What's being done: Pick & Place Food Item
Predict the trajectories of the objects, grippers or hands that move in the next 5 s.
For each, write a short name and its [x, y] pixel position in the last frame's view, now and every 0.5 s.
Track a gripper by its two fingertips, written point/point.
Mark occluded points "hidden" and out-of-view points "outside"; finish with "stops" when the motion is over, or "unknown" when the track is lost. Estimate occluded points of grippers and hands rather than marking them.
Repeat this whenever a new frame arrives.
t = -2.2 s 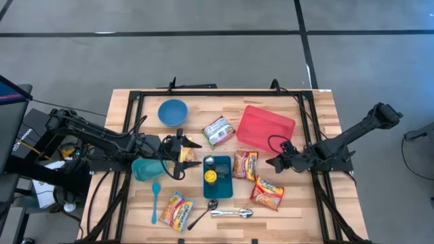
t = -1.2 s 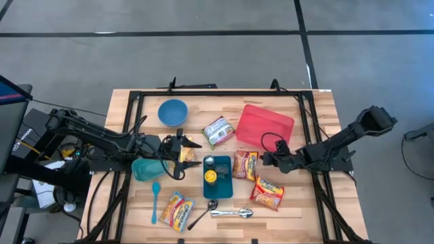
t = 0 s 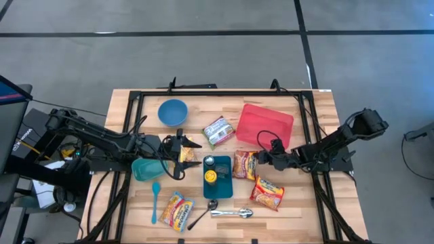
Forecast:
dark red ramen packet: [245, 165] [245, 165] [245, 165] [244, 165] [243, 165] [243, 165] [241, 165] [244, 158] [247, 151] [256, 136] [262, 124]
robot's right gripper: [253, 154]/[257, 154] [252, 154]/[256, 154] [252, 155]/[256, 155] [251, 154]/[254, 153] [252, 153]/[253, 153] [250, 153]/[250, 153] [245, 153]/[245, 153] [243, 152]/[243, 152] [248, 145]/[248, 145] [258, 128]/[258, 128] [266, 114]/[266, 114]

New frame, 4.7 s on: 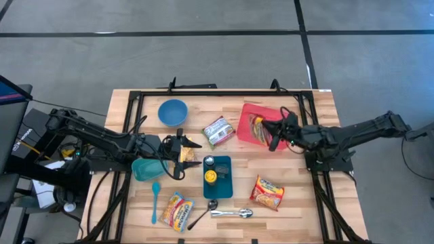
dark red ramen packet: [260, 129] [264, 121] [258, 123] [250, 125] [247, 124] [246, 124] [246, 124] [247, 124] [253, 125] [260, 128] [260, 128]
robot's right gripper: [262, 121]/[262, 121] [265, 112]/[265, 112] [257, 114]/[257, 114] [250, 112]/[250, 112] [247, 111]/[247, 111] [246, 110]/[246, 110] [243, 111]/[247, 110] [241, 110]/[245, 109] [246, 113]/[250, 111] [260, 120]/[264, 117] [267, 134]/[270, 131]

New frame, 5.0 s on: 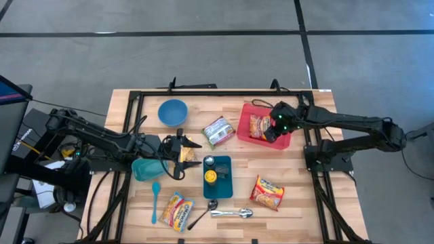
robot's right gripper: [267, 134]/[270, 131] [266, 158]/[268, 154] [263, 175]/[263, 170] [260, 182]/[260, 178] [257, 180]/[258, 178] [257, 181]/[258, 179] [257, 183]/[257, 181] [256, 184]/[256, 184] [256, 184]/[256, 184] [255, 182]/[255, 182] [252, 183]/[252, 183]

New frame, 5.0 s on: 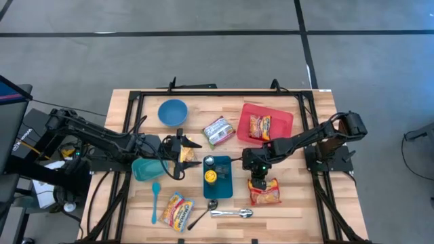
orange-red ramen packet: [264, 192] [262, 188] [260, 174] [254, 155] [253, 138] [253, 121] [255, 119] [257, 118] [256, 118] [254, 117] [252, 117]
robot's right gripper: [252, 183]/[252, 183] [251, 179]/[251, 179] [252, 167]/[252, 167] [251, 151]/[251, 151] [252, 123]/[252, 123] [255, 112]/[255, 112] [256, 109]/[256, 109] [257, 105]/[257, 105] [255, 104]/[255, 104] stops

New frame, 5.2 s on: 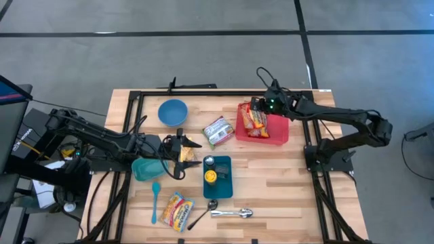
dark red ramen packet: [258, 125] [256, 125] [256, 125] [256, 125] [256, 125] [256, 125] [256, 125] [251, 124] [249, 124] stops
robot's right gripper: [255, 104]/[255, 104] [257, 108]/[258, 108] [258, 112]/[260, 111] [271, 119]/[271, 119] [267, 119]/[267, 119] [269, 121]/[269, 121] [268, 122]/[268, 122] [260, 126]/[260, 126] [258, 122]/[258, 122] [259, 123]/[259, 123] [262, 121]/[262, 121]

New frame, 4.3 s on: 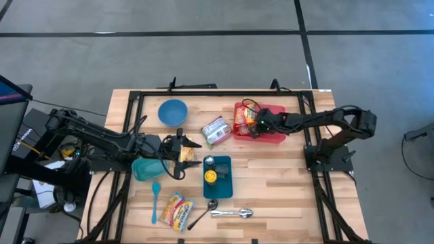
robot's left gripper: [202, 147]/[202, 162] [202, 147]/[202, 162] [199, 150]/[199, 164] [194, 166]/[192, 180] [191, 172]/[190, 184] [196, 172]/[196, 180] [193, 166]/[193, 174] [186, 163]/[186, 171] [188, 162]/[188, 170] [188, 162]/[189, 167] [189, 164]/[190, 166]

